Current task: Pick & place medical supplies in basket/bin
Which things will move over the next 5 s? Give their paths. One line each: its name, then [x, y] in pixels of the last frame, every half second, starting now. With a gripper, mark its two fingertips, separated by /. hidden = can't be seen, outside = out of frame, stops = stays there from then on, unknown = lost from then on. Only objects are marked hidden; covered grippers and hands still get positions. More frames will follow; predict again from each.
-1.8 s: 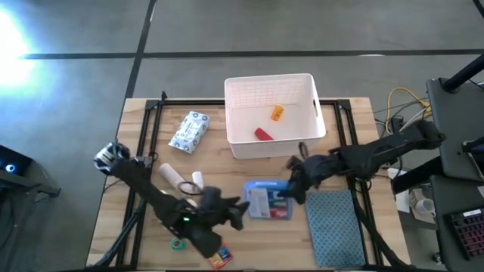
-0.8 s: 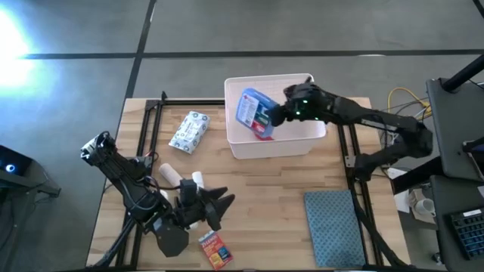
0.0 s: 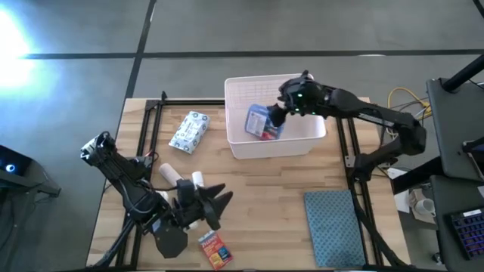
white patterned packet: [189, 131] [189, 131] [189, 131] [189, 131] [190, 132] [194, 135] [207, 145] [221, 154] [228, 170] stops
small white pill bottle: [198, 181] [198, 181] [198, 181] [198, 181] [198, 181] [198, 181] [200, 184] [202, 187] [209, 194] [212, 200] [211, 199]
small white pill bottle: hidden hidden hidden [213, 198] [213, 198] [213, 198] [213, 199] [213, 199] [218, 208] [225, 212] [224, 211]
robot's left gripper: [225, 183]/[232, 189] [222, 143]/[230, 146] [185, 112]/[194, 113] [179, 120]/[186, 119] [177, 127]/[184, 126] [184, 136]/[190, 135] [198, 146]/[205, 146] [210, 167]/[216, 167] [233, 185]/[239, 185] [218, 167]/[226, 168] [198, 170]/[206, 170]
robot's right gripper: [268, 109]/[277, 101] [296, 128]/[305, 112] [291, 142]/[297, 127] [280, 142]/[286, 128] [280, 136]/[287, 124] [279, 137]/[287, 125] [280, 148]/[284, 137] [281, 151]/[284, 139] [286, 170]/[286, 156] [291, 184]/[294, 168] [275, 190]/[284, 185]

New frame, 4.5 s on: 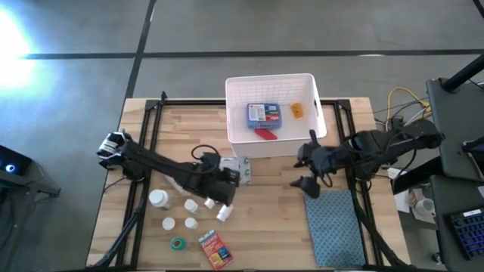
white patterned packet: [229, 171] [229, 172] [234, 172] [237, 173] [238, 173] [237, 173] [245, 175] [254, 178] [260, 184] stops
robot's left gripper: [218, 167]/[226, 168] [198, 170]/[206, 170] [208, 175]/[215, 176] [211, 177]/[218, 179] [211, 178]/[218, 179] [212, 178]/[219, 180] [216, 172]/[224, 175] [228, 135]/[236, 138] [233, 145]/[241, 149] [241, 183]/[247, 185] [240, 189]/[246, 190]
robot's right gripper: [291, 184]/[294, 168] [275, 190]/[284, 185] [262, 182]/[272, 177] [251, 182]/[261, 177] [245, 180]/[253, 176] [250, 179]/[254, 177] [259, 186]/[259, 185] [272, 145]/[272, 145] [282, 145]/[282, 145] [283, 190]/[287, 184] [278, 199]/[282, 191]

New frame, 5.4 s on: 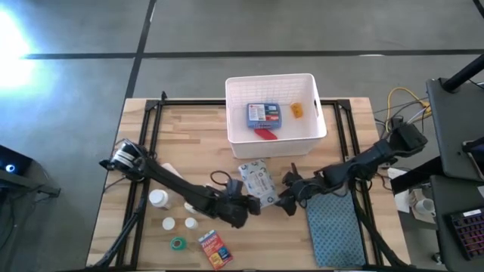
robot's left gripper: [252, 197]/[259, 198] [256, 200]/[263, 201] [266, 204]/[272, 205] [265, 211]/[271, 212] [258, 219]/[263, 224] [259, 214]/[264, 218] [253, 211]/[260, 212] [255, 209]/[262, 209] [256, 201]/[262, 201] [255, 193]/[262, 193] [252, 195]/[259, 195]
robot's right gripper: [275, 204]/[279, 197] [277, 208]/[280, 201] [278, 214]/[280, 206] [277, 214]/[279, 207] [273, 206]/[277, 201] [278, 217]/[282, 211] [283, 223]/[284, 216] [283, 222]/[286, 215] [281, 210]/[286, 203] [279, 203]/[284, 195] [279, 203]/[284, 196]

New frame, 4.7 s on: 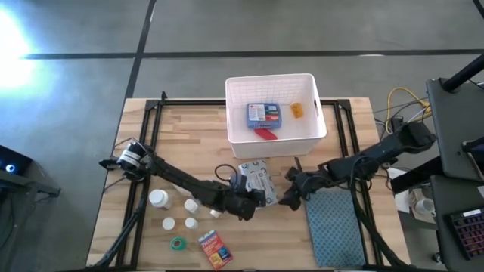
white patterned packet: [258, 184] [258, 184] [259, 184] [258, 184] [256, 185] [253, 186] [253, 185] [248, 177] [248, 176] [248, 176] [253, 180]
small white pill bottle: [219, 208] [219, 208] [219, 208] [221, 209] [221, 210] [220, 209] [219, 211] [209, 220] stops
robot's left gripper: [255, 193]/[261, 193] [250, 195]/[257, 195] [248, 197]/[255, 197] [249, 192]/[255, 192] [244, 190]/[251, 190] [242, 190]/[249, 190] [241, 191]/[248, 192] [242, 192]/[248, 193] [232, 180]/[239, 181] [229, 160]/[236, 162] [231, 164]/[238, 165]
robot's right gripper: [279, 203]/[284, 195] [276, 202]/[282, 194] [274, 199]/[280, 194] [270, 185]/[277, 181] [263, 189]/[268, 184] [261, 195]/[265, 189] [254, 196]/[258, 191] [260, 189]/[267, 180] [269, 190]/[276, 181] [269, 197]/[276, 187] [270, 196]/[277, 187]

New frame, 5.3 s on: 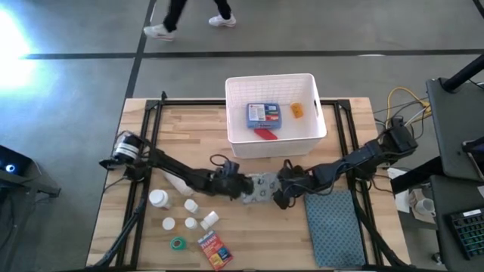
white patterned packet: [261, 188] [267, 193] [268, 194] [268, 195] [267, 195] [265, 194] [263, 193] [260, 185] [260, 169] [271, 122] [277, 119]
robot's left gripper: [246, 177]/[252, 180] [251, 194]/[257, 198] [248, 191]/[254, 194] [255, 202]/[261, 205] [252, 203]/[258, 207] [251, 204]/[257, 208] [254, 204]/[259, 208] [259, 207]/[265, 210] [256, 171]/[264, 176] [239, 140]/[248, 146] [234, 175]/[242, 181]
robot's right gripper: [273, 192]/[281, 182] [276, 185]/[282, 173] [281, 191]/[289, 187] [275, 192]/[283, 190] [268, 192]/[275, 189] [267, 200]/[272, 192] [268, 194]/[270, 190] [266, 194]/[266, 194] [264, 159]/[264, 159] [278, 106]/[278, 106] [276, 117]/[276, 116]

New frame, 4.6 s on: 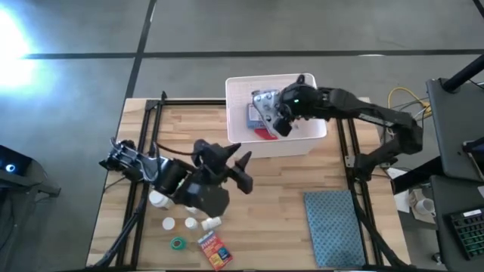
white patterned packet: [273, 113] [278, 120] [282, 128] [284, 132] stops
robot's left gripper: [240, 145]/[249, 151] [231, 179]/[239, 184] [218, 179]/[225, 182] [223, 174]/[229, 178] [231, 214]/[236, 221] [230, 216]/[235, 224] [214, 220]/[216, 230] [217, 200]/[218, 214] [214, 203]/[213, 214] [214, 200]/[214, 211] [217, 201]/[216, 210]
robot's right gripper: [279, 109]/[279, 109] [276, 121]/[277, 118] [282, 114]/[288, 103] [297, 105]/[305, 94] [306, 167]/[306, 153] [306, 213]/[304, 199] [278, 229]/[276, 214] [295, 239]/[297, 224] [304, 239]/[307, 225] [301, 236]/[306, 223] [294, 229]/[302, 218]

